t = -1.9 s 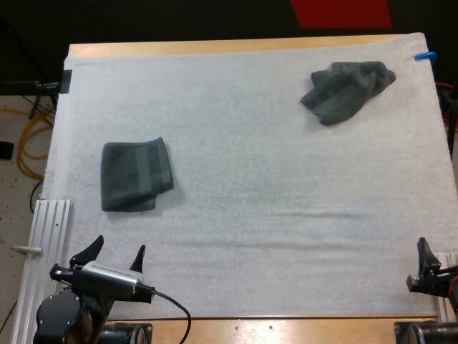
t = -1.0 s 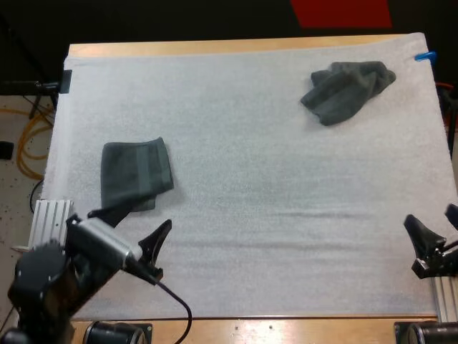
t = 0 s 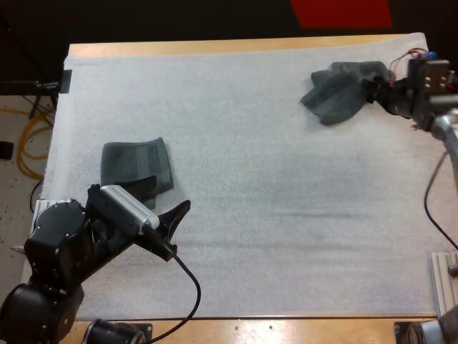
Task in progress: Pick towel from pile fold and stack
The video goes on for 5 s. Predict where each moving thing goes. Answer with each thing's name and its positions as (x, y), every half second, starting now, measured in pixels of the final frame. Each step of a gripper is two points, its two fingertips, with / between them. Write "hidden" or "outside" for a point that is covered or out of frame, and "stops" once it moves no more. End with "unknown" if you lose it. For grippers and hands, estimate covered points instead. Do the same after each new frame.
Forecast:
dark grey towel: (346, 90) (354, 74) (362, 59) (364, 126) (343, 184) (291, 174) (270, 164) (270, 164) (270, 164) (273, 158) (273, 155)
robot's right gripper: (370, 90)/(400, 93) (357, 81)/(372, 85) (371, 43)/(371, 43) (392, 68)/(392, 68) (348, 172)/(349, 172) (260, 130)/(271, 125) (272, 145)/(303, 124) (300, 206)/(324, 195) (285, 211)/(304, 208) (299, 184)/(300, 183) (290, 153)/(290, 152)

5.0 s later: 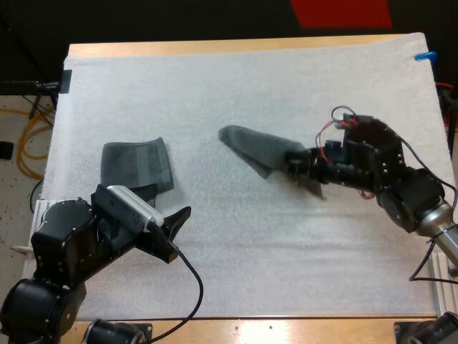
dark grey towel: (273, 155) (260, 161) (270, 197) (265, 202) (260, 188) (269, 176) (272, 171) (273, 171) (273, 171) (273, 171) (262, 165)
robot's left gripper: (159, 190)/(188, 208) (159, 190)/(188, 207) (159, 190)/(188, 207) (158, 184)/(188, 202) (158, 184)/(188, 202) (158, 184)/(188, 202) (161, 185)/(190, 204) (168, 182)/(196, 199) (167, 198)/(195, 213) stops
robot's right gripper: (290, 153)/(290, 152) (251, 139)/(251, 139) (263, 143)/(264, 143) (217, 127)/(217, 127) (263, 83)/(263, 83) (268, 74)/(295, 66) (343, 99)/(375, 88) (309, 150)/(334, 144) (272, 187)/(294, 187) (273, 173)/(291, 177) (275, 131)/(275, 131)

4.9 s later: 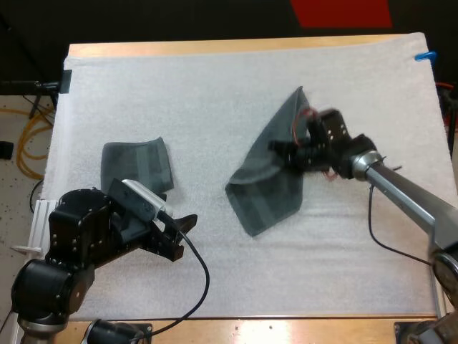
dark grey towel: (272, 169) (222, 150) (190, 145) (228, 194) (248, 204) (248, 204) (263, 198) (272, 200) (272, 213) (281, 216) (286, 240)
robot's left gripper: (167, 200)/(195, 215) (167, 200)/(195, 215) (167, 200)/(195, 215) (180, 209)/(206, 225) (221, 242)/(245, 265) (228, 250)/(250, 269) (250, 243)/(250, 244) (228, 184)/(228, 184) (244, 182)/(245, 182) (230, 203)/(231, 204) (238, 237)/(238, 238)
robot's right gripper: (280, 155)/(280, 155) (225, 59)/(225, 59) (251, 149)/(252, 149) (319, 219)/(320, 219) (340, 213)/(340, 213) (341, 214)/(341, 214) (336, 205)/(337, 205) (329, 198)/(329, 198) (323, 222)/(323, 222) (313, 197)/(313, 197) (336, 214)/(336, 214)

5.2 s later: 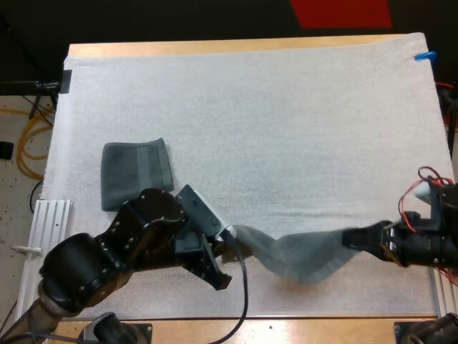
dark grey towel: (288, 253) (273, 242) (270, 205) (270, 199) (270, 190) stops
robot's left gripper: (233, 242)/(233, 243) (229, 211)/(229, 211) (221, 158)/(221, 158) (223, 147)/(224, 148) (213, 111)/(234, 118) (175, 92)/(204, 105) (152, 167)/(187, 180) (160, 212)/(191, 219) (174, 219)/(202, 224) (175, 219)/(203, 224) (196, 228)/(221, 229)
robot's right gripper: (345, 231)/(345, 231) (338, 215)/(339, 215) (318, 154)/(319, 154) (324, 146)/(324, 146) (305, 106)/(333, 105) (324, 98)/(358, 89) (373, 164)/(413, 157) (364, 231)/(398, 230) (326, 236)/(353, 239) (329, 241)/(331, 242) (332, 241)/(333, 241)

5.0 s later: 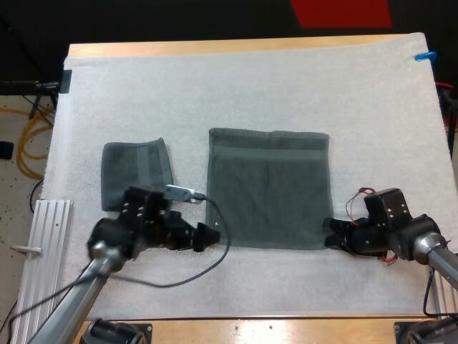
dark grey towel: (270, 190) (270, 190) (270, 193) (267, 192) (266, 184) (266, 177) (266, 176) (266, 176) (266, 176) (266, 176) (279, 176)
robot's left gripper: (196, 228)/(221, 229) (212, 228)/(234, 225) (222, 234)/(223, 234) (215, 230)/(215, 230) (214, 181)/(214, 181) (216, 164)/(216, 164) (209, 154)/(222, 147) (183, 124)/(207, 126) (172, 155)/(198, 157) stops
robot's right gripper: (332, 241)/(333, 241) (332, 241)/(332, 241) (333, 237)/(333, 237) (338, 229)/(338, 229) (326, 182)/(326, 182) (325, 167)/(325, 167) (316, 131)/(338, 139) (333, 125)/(361, 125) (348, 159)/(380, 156) (326, 163)/(351, 165) (305, 168)/(324, 170)

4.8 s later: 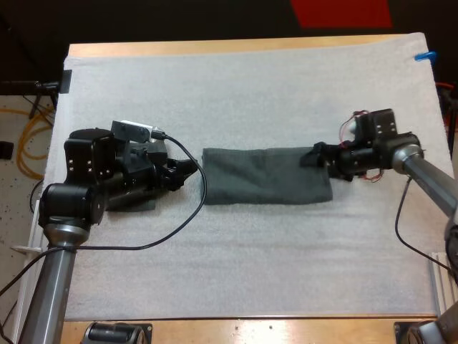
dark grey towel: (266, 176) (297, 175) (328, 173) (312, 173) (303, 173) (303, 173) (303, 173) (303, 173) (303, 173) (305, 173) (256, 163)
robot's left gripper: (172, 155)/(198, 158) (175, 158)/(200, 160) (176, 158)/(201, 161) (176, 158)/(201, 161) (177, 159)/(202, 161) (177, 159)/(202, 161) (216, 157)/(242, 158) (259, 174)/(285, 169) (273, 180)/(297, 170) (288, 185)/(309, 176) (272, 179)/(273, 178)
robot's right gripper: (307, 163)/(328, 165) (320, 173)/(321, 173) (379, 154)/(380, 154) (323, 164)/(324, 164) (294, 162)/(300, 161) (270, 163)/(296, 156) (315, 152)/(347, 134) (352, 180)/(390, 160) (365, 187)/(405, 168) stops

